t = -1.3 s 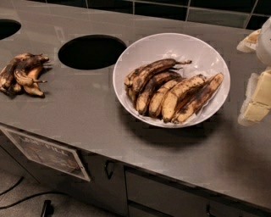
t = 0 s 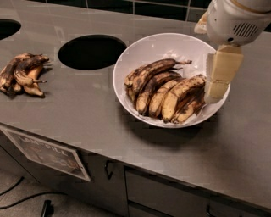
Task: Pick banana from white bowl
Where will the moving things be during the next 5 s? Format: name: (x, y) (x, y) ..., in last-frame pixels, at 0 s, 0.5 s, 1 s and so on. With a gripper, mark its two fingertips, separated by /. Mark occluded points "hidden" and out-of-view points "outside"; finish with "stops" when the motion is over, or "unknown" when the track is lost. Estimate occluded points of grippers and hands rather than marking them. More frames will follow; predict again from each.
robot gripper: (210, 102)/(196, 31) (206, 100)/(192, 30) (199, 98)/(183, 32) (191, 96)/(173, 34) (186, 95)/(168, 35) (182, 92)/(161, 36) (177, 90)/(154, 37) (171, 87)/(149, 42) (167, 85)/(148, 49) (164, 83)/(149, 55) (162, 82)/(149, 58)

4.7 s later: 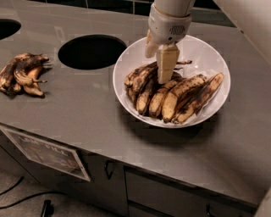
robot gripper: (163, 83)/(149, 56) (162, 82)/(149, 59) (160, 81)/(149, 61) (159, 81)/(149, 63) (159, 81)/(149, 63) (159, 82)/(149, 64) (159, 82)/(149, 65) (157, 77)/(149, 65) (156, 75)/(149, 66) (156, 73)/(150, 64) (155, 71)/(148, 61)

